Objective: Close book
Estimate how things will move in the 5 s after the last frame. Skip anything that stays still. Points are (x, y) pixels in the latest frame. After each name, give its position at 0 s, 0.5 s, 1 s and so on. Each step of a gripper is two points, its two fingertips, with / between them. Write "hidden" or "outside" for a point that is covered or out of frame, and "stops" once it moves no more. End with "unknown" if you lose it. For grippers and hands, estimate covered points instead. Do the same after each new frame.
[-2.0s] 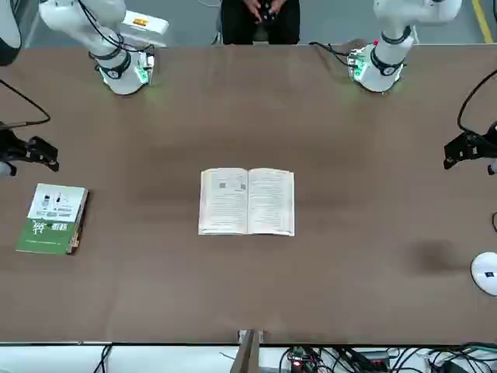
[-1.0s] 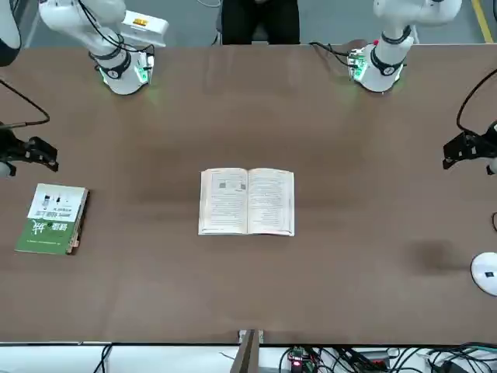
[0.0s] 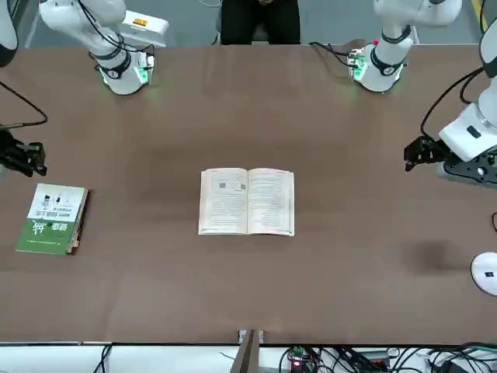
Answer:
left gripper: (43, 175)/(44, 168) (41, 175)/(43, 169) (67, 172)/(67, 166) (97, 172)/(97, 166) (122, 176)/(122, 171) (139, 179)/(139, 174) (160, 183)/(160, 178) (179, 190)/(179, 186) (191, 197)/(191, 193) (198, 203)/(198, 199) (201, 206)/(201, 203)
right gripper: (407, 171)/(406, 162) (404, 173)/(403, 164) (393, 176)/(391, 166) (377, 179)/(375, 169) (370, 181)/(367, 172) (363, 183)/(359, 174) (359, 184)/(355, 176) (351, 185)/(347, 178) (340, 186)/(335, 179) (334, 187)/(329, 181) (328, 190)/(324, 184)

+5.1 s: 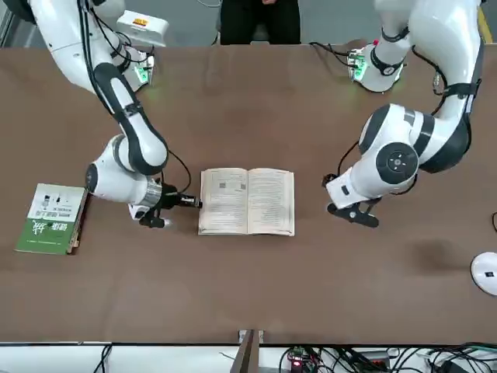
left gripper: (202, 207)/(202, 204) (204, 207)/(202, 205) (205, 205)/(201, 204) (208, 204)/(201, 204) stops
right gripper: (327, 190)/(323, 185) (323, 192)/(318, 186) (321, 191)/(316, 184) (320, 192)/(315, 184) (318, 192)/(315, 183) (317, 193)/(314, 184) (316, 194)/(313, 185) (313, 194)/(310, 185) (310, 194)/(307, 186) (303, 195)/(301, 186) (297, 197)/(295, 189)

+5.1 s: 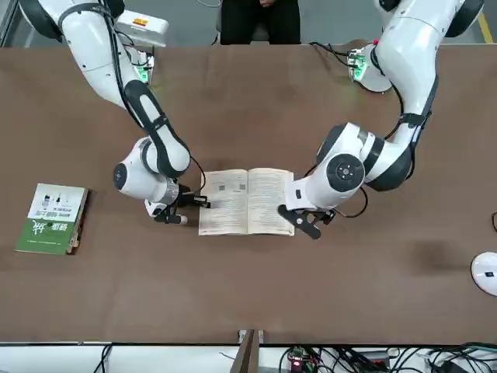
right gripper: (295, 197)/(294, 190) (289, 199)/(290, 191) (281, 200)/(285, 193) (275, 200)/(280, 195) (269, 201)/(275, 197) (265, 201)/(272, 198) (264, 201)/(271, 199) (264, 202)/(271, 201) (265, 203)/(273, 203) (268, 205)/(276, 205) (266, 204)/(276, 206)

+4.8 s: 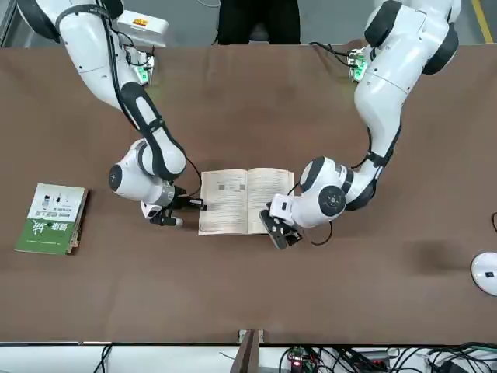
right gripper: (267, 204)/(276, 206) (264, 205)/(275, 207) (263, 206)/(274, 209) (263, 209)/(274, 211) (263, 213)/(275, 214) (262, 217)/(274, 216) (261, 219)/(274, 217) (260, 219)/(273, 217) (258, 218)/(271, 217) (256, 215)/(267, 214) (256, 211)/(263, 211)

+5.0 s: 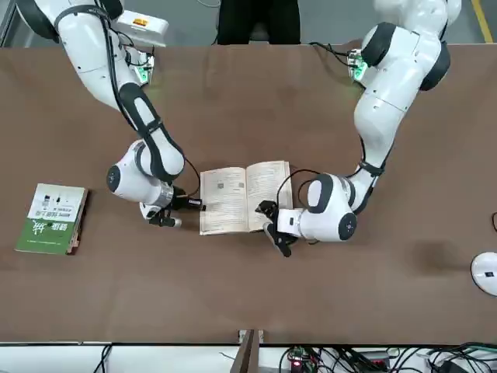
white paperback book: (247, 198) (247, 197) (247, 196) (246, 195) (245, 194) (242, 194) (239, 194) (237, 194) (235, 194) (233, 194) (230, 194)
right gripper: (256, 211)/(263, 211) (258, 208)/(264, 210) (260, 206)/(265, 208) (260, 205)/(265, 206) (259, 203)/(263, 204) (257, 201)/(262, 203) (256, 199)/(261, 201) (256, 197)/(260, 199) (256, 196)/(260, 198) (256, 195)/(260, 198) (253, 194)/(256, 197)

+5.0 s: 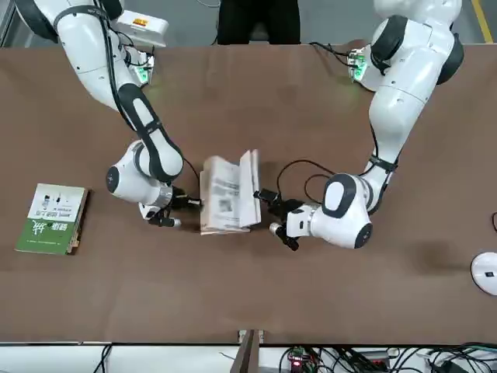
left gripper: (205, 207)/(201, 207) (205, 207)/(201, 207) (206, 207)/(201, 207) (206, 206)/(201, 207) (206, 206)/(198, 207) (201, 207)/(194, 208) (191, 211)/(186, 209) (166, 219)/(161, 212) (137, 227)/(133, 217) (105, 232)/(103, 219) (87, 230)/(85, 218)
right gripper: (253, 194)/(256, 197) (253, 195)/(256, 197) (253, 196)/(256, 198) (256, 197)/(259, 199) (261, 197)/(264, 199) (270, 196)/(273, 198) (286, 193)/(288, 196) (313, 185)/(314, 193) (334, 180)/(336, 190) (361, 187)/(365, 196) (392, 184)/(395, 193)

